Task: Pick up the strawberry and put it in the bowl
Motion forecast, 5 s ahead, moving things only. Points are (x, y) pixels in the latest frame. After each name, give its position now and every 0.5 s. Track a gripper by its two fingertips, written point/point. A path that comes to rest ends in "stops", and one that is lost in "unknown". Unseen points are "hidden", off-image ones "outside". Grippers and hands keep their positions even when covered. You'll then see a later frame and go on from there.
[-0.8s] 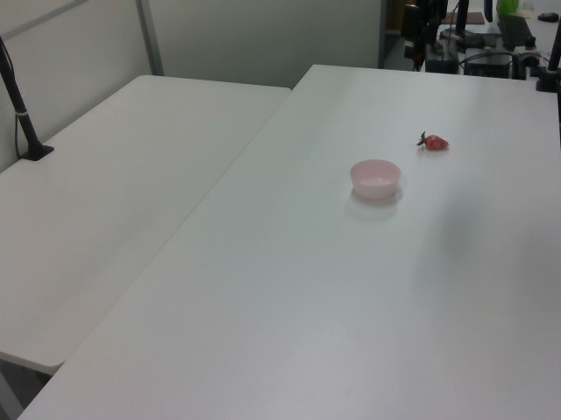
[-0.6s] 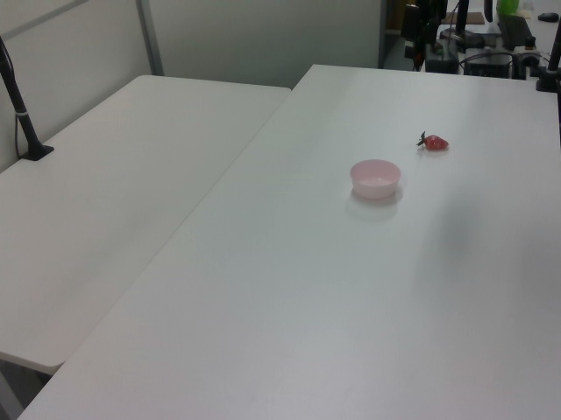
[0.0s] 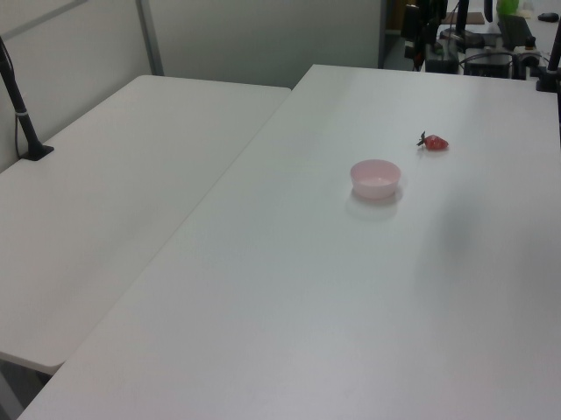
red strawberry: (434, 143) (434, 143) (434, 143) (434, 143) (434, 143) (434, 143) (434, 143) (433, 142) (430, 138) (409, 129) (385, 146)
robot gripper: (408, 56)/(430, 42) (409, 56)/(430, 42) (414, 53)/(432, 39) (430, 62)/(440, 45) (440, 88)/(449, 69) (438, 125)/(448, 103) (435, 146)/(444, 126) (437, 148)/(441, 136) (433, 144)/(436, 135) (412, 136)/(415, 127) (387, 153)/(392, 144)

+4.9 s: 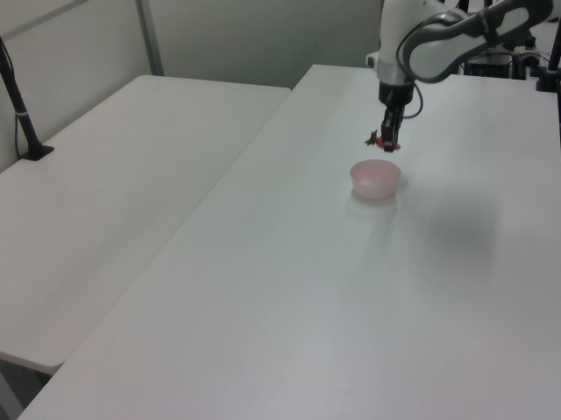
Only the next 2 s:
red strawberry: (386, 143) (378, 167) (377, 174) (377, 180) (377, 180)
robot gripper: (388, 150)/(393, 141) (381, 174)/(387, 163) (383, 142)/(395, 127) (386, 108)/(404, 90) (425, 72)/(444, 55)

